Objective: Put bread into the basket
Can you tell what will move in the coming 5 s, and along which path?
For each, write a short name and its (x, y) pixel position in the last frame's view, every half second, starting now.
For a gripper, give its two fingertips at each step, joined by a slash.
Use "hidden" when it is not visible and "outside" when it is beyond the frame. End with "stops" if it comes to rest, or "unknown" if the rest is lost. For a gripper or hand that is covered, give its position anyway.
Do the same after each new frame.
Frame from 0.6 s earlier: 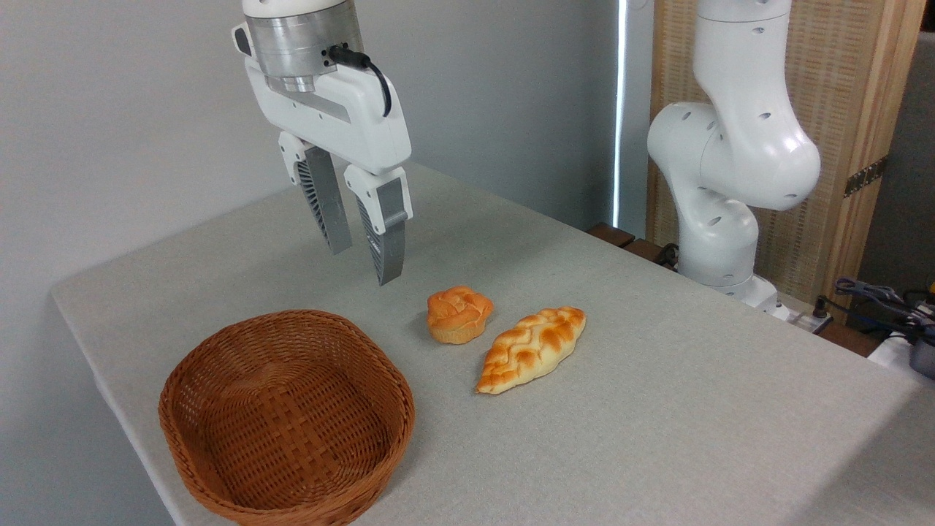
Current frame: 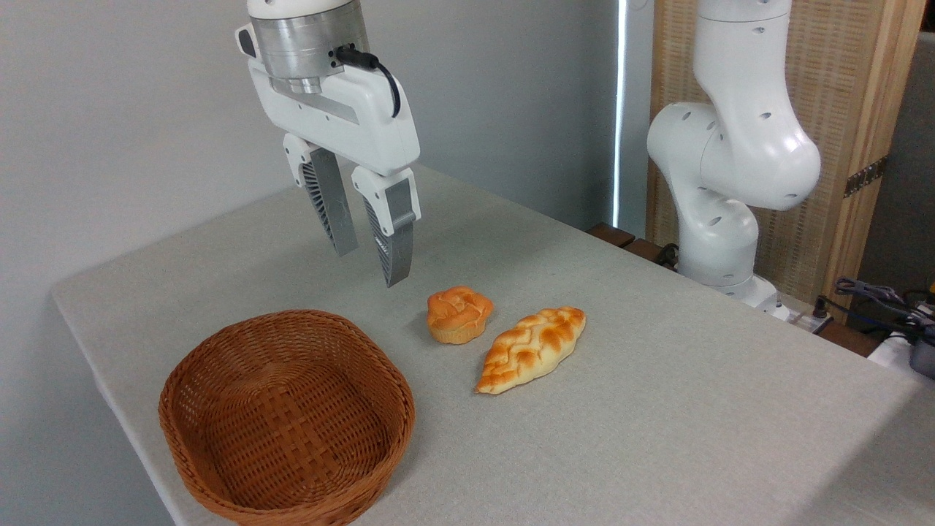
long braided bread loaf: (532, 348) (532, 348) (532, 348) (532, 348) (532, 348) (531, 347) (530, 345) (528, 341) (527, 339) (527, 342) (496, 341)
white gripper with gray fingers: (348, 253)/(396, 282) (351, 251)/(400, 281) (355, 250)/(405, 279) (386, 245)/(437, 274) (441, 283)/(492, 314) (483, 333)/(533, 366) (501, 345)/(552, 377) (501, 342)/(546, 375) (503, 342)/(536, 369) (505, 347)/(529, 363) (470, 343)/(491, 357)

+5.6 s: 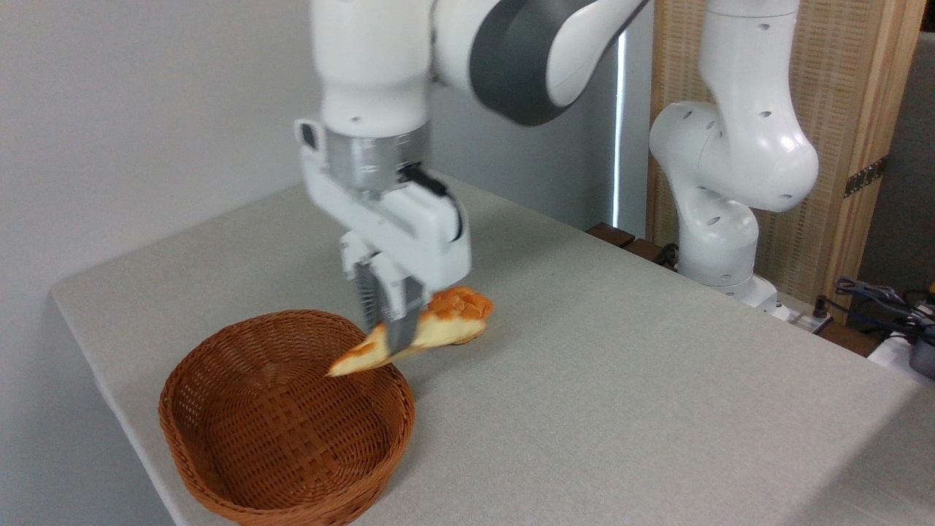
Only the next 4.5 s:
long braided bread loaf: (405, 338) (322, 389) (301, 406) (314, 424) stops
white gripper with gray fingers: (378, 336)/(400, 351) (293, 390)/(316, 404) (266, 416)/(291, 432) (248, 399)/(294, 439) (273, 324)/(327, 365) (312, 246)/(367, 283) (343, 242)/(399, 278) (348, 251)/(403, 287) (347, 260)/(402, 296) (346, 269)/(400, 304)

